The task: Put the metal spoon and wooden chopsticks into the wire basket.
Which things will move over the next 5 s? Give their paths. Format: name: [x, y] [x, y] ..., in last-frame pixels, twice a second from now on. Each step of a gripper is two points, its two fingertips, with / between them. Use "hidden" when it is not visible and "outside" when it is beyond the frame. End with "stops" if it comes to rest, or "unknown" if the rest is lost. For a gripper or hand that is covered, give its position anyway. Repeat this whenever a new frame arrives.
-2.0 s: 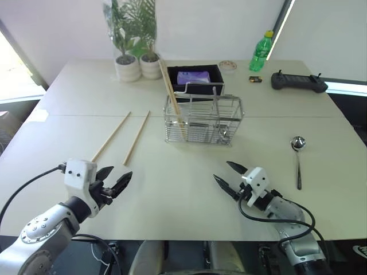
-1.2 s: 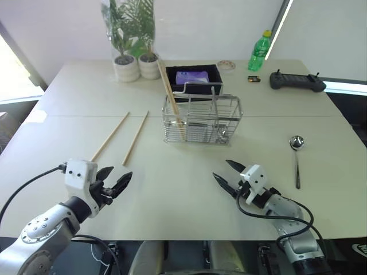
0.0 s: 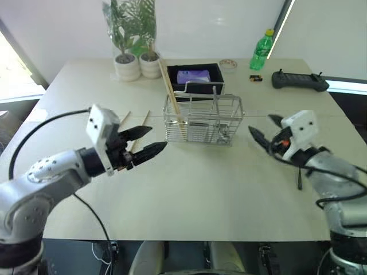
metal spoon: [298, 160] [298, 160] [298, 160] [298, 160] [298, 160] [300, 158] [298, 149] [289, 97] [237, 63] [224, 73] [226, 108]
left gripper: [153, 127]/[167, 142] [185, 120]/[196, 139] [203, 122]/[213, 142] [208, 123]/[217, 143] [209, 121]/[218, 142] [208, 124]/[217, 146] [207, 124]/[216, 145] [204, 118]/[213, 139] [182, 108]/[192, 128] [173, 100]/[184, 118] [167, 101]/[179, 119]
right gripper: [248, 126]/[268, 115] [285, 129]/[297, 129] [293, 146]/[306, 147] [289, 155]/[304, 157] [284, 154]/[302, 157] [298, 149]/[302, 149] [292, 137]/[296, 137] [286, 85]/[289, 84] [233, 51]/[237, 50] [217, 55]/[225, 51] [210, 66]/[235, 51]

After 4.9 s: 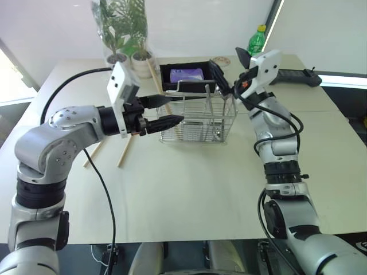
wooden chopstick: [108, 138] [108, 138] [108, 138] [108, 138] [108, 138] [108, 138] [108, 138] [109, 138] [108, 137] [99, 137] [93, 114]
left gripper: [173, 99]/[184, 117] [145, 111]/[158, 125] [117, 123]/[132, 132] [99, 132]/[114, 137] [103, 127]/[118, 135] [107, 123]/[122, 132] [112, 122]/[125, 130] [119, 123]/[124, 126] [119, 123]/[122, 125] [109, 120]/[112, 122] [100, 94]/[103, 96]
right gripper: [209, 60]/[236, 47] [213, 90]/[232, 69] [216, 119]/[227, 92] [217, 140]/[223, 108] [216, 140]/[224, 109] [214, 141]/[224, 111] [214, 142]/[224, 112] [214, 139]/[225, 110] [215, 142]/[225, 112] stops

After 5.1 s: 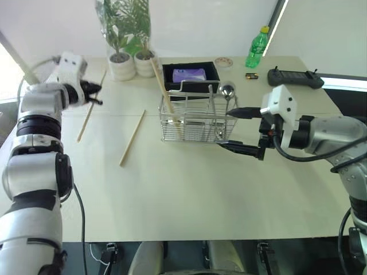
wooden chopstick: [92, 106] [121, 49] [165, 45] [181, 63] [184, 92] [185, 93] stops
left gripper: [99, 85]/[102, 88] [122, 14]/[125, 15] [168, 0]/[172, 0] [182, 17]/[192, 19] [165, 41]/[186, 45] [146, 74]/[162, 79] [126, 107]/[139, 113] [128, 118]/[140, 127] [130, 121]/[142, 129] [133, 124]/[144, 132] [137, 127]/[142, 130]
right gripper: [216, 143]/[226, 113] [219, 143]/[229, 113] [221, 141]/[233, 113] [221, 138]/[236, 111] [221, 139]/[236, 112] [221, 140]/[235, 114] [221, 142]/[235, 115] [221, 146]/[235, 119] [223, 151]/[236, 125] [224, 156]/[238, 131] [225, 154]/[239, 129]

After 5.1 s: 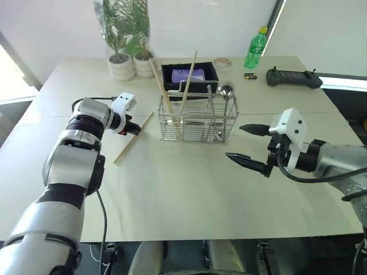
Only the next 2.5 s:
wooden chopstick: [134, 137] [128, 123] [131, 42] [147, 51] [159, 76] [169, 96]
left gripper: [138, 127]/[141, 129] [131, 113]/[134, 115] [128, 20]/[132, 22] [144, 16]/[154, 19] [159, 37]/[177, 42] [170, 65]/[192, 77]
right gripper: [225, 153]/[239, 128] [221, 151]/[235, 125] [224, 149]/[237, 123] [225, 149]/[239, 124] [226, 148]/[241, 124] [232, 147]/[247, 124]

